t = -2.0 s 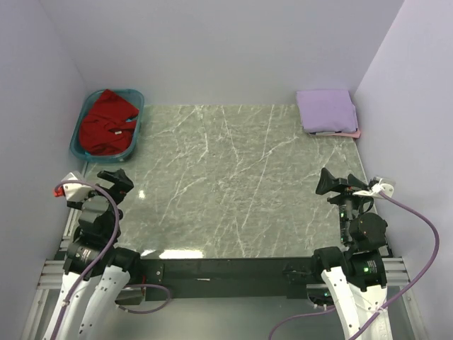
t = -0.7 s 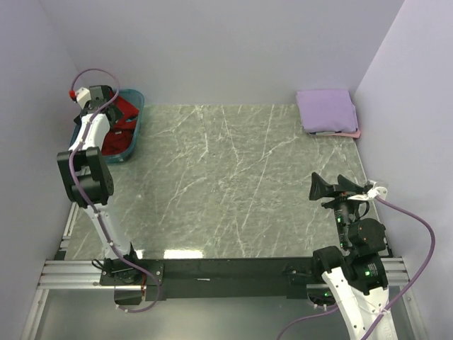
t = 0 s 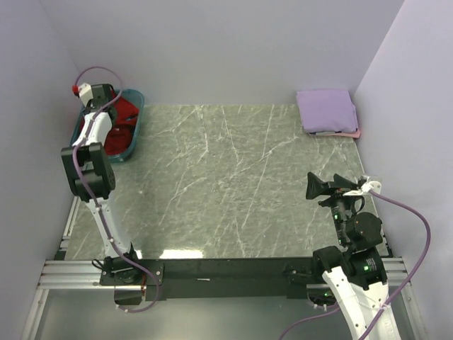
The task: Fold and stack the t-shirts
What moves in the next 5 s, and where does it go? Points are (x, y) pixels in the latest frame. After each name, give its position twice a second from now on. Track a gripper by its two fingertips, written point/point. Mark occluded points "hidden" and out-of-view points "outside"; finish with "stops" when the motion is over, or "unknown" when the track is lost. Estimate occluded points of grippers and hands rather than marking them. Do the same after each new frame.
red t-shirt: (108, 124) (146, 85) (237, 102) (232, 192) (232, 193) (232, 193) (232, 193) (232, 193) (233, 194) (232, 191) (228, 186)
robot's left gripper: (103, 122)/(103, 122) (153, 43)/(153, 43) (203, 52)/(203, 52) (152, 151)/(175, 145) (209, 188)/(230, 193) (244, 200)/(262, 208) (245, 209)/(260, 218) (248, 212)/(248, 212) (217, 163)/(217, 163) (196, 143)/(196, 143) (200, 114)/(200, 114)
robot's right gripper: (310, 171)/(333, 173) (309, 171)/(332, 172) (315, 167)/(339, 169) (287, 173)/(308, 171) (272, 185)/(290, 188) (281, 193)/(296, 200) (283, 191)/(297, 199) (282, 191)/(296, 199) (280, 194)/(293, 201) (275, 185)/(287, 191) (275, 182)/(288, 188)

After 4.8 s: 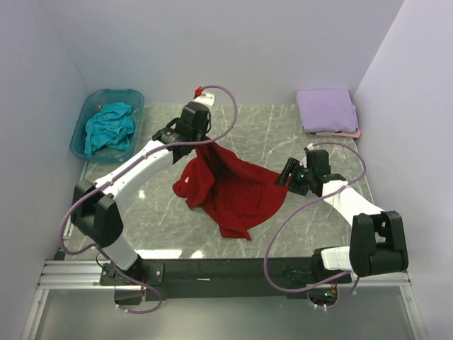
red t-shirt: (229, 188) (224, 183) (224, 183) (224, 183) (222, 183) (209, 182) (200, 179) (211, 176) (226, 174) stops
robot's left gripper: (197, 129)/(197, 129) (168, 108)/(191, 109) (160, 168)/(184, 164) (164, 184)/(184, 177) (167, 176)/(167, 176) (148, 117)/(148, 117) (137, 117)/(160, 112) (153, 183)/(174, 173) (194, 204)/(207, 188) (212, 204)/(221, 190) (209, 193)/(209, 193)
robot's right gripper: (275, 183)/(287, 188) (272, 184)/(285, 189) (261, 198)/(274, 201) (246, 205)/(260, 206) (272, 193)/(272, 193) (254, 170)/(262, 171) (239, 198)/(248, 196) (275, 172)/(280, 173) (262, 183)/(274, 186) (259, 187)/(271, 190) (258, 187)/(270, 189)

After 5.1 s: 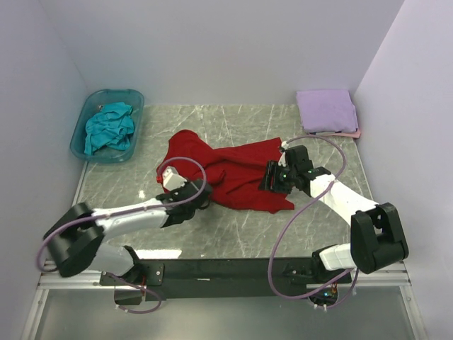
red t-shirt: (226, 174) (224, 173) (217, 167) (216, 170) (216, 170) (216, 170) (216, 170) (215, 168) (215, 160) (212, 162) (205, 185)
robot's left gripper: (204, 189)/(204, 189) (169, 185)/(169, 185) (137, 179)/(137, 179) (132, 180)/(132, 180) (132, 181)/(132, 181) (132, 180)/(132, 180) (133, 179)/(133, 179) (133, 178)/(133, 178) (124, 145)/(124, 145) (72, 76)/(72, 76) outside
robot's right gripper: (259, 188)/(270, 190) (260, 192)/(271, 196) (274, 168)/(284, 174) (281, 183)/(292, 190) (271, 191)/(281, 199) (270, 191)/(277, 197) (271, 185)/(278, 191) (273, 192)/(276, 195) (283, 161)/(283, 161) (322, 93)/(322, 93) (369, 123)/(369, 123)

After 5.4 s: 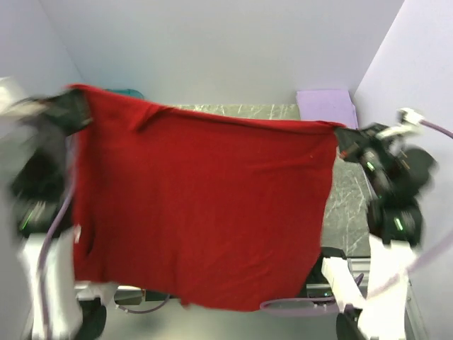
red t-shirt: (200, 203) (209, 196) (213, 191) (216, 190) (216, 195) (216, 199) stops
robot's left gripper: (79, 85)/(79, 85) (156, 133)/(156, 133) (160, 117)/(160, 117) (152, 122)/(152, 122) (154, 145)/(154, 145) (154, 161)/(154, 161) (159, 187)/(159, 187) (155, 180)/(155, 180) (154, 187)/(154, 187) (134, 184)/(147, 171) (137, 170)/(146, 162)
robot's right gripper: (336, 126)/(336, 126) (300, 154)/(300, 154) (296, 135)/(296, 135) (298, 139)/(298, 139) (301, 150)/(301, 150) (302, 158)/(302, 158) (301, 169)/(301, 169) (301, 170)/(301, 170) (301, 178)/(301, 178) (303, 164)/(312, 172) (293, 155)/(299, 160)

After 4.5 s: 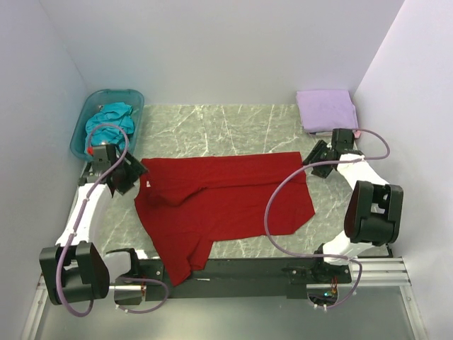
robot's left gripper: (134, 184)/(147, 171) (137, 170)/(146, 162) (141, 164)/(141, 164) (141, 161)/(145, 158) (141, 155)/(162, 144) (139, 182)/(160, 171) (140, 182)/(161, 172) (148, 189)/(168, 178) (152, 198)/(171, 187) stops
robot's right gripper: (303, 164)/(312, 172) (293, 155)/(299, 160) (291, 152)/(296, 157) (298, 149)/(304, 155) (308, 164)/(313, 170) (308, 171)/(311, 175) (309, 174)/(309, 174) (309, 174)/(309, 174) (308, 174)/(308, 174) (311, 171)/(311, 172) (268, 165)/(277, 170)

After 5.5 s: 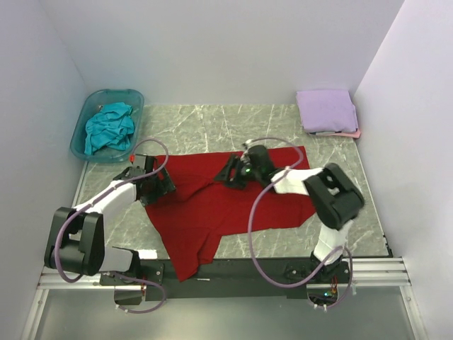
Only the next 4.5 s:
robot's left gripper: (156, 200)/(175, 190) (157, 195)/(177, 186) (159, 194)/(178, 185) (157, 187)/(177, 179) (156, 188)/(176, 180) (156, 192)/(174, 185) (164, 190)/(167, 189) (169, 165)/(170, 165) (170, 160)/(172, 159) (170, 160)/(171, 159)
robot's right gripper: (214, 179)/(223, 184) (196, 180)/(205, 184) (191, 184)/(200, 187) (185, 174)/(192, 177) (193, 168)/(199, 170) (201, 184)/(202, 184) (198, 182)/(199, 183) (200, 182)/(202, 183) (192, 182)/(197, 180) (185, 183)/(190, 178)

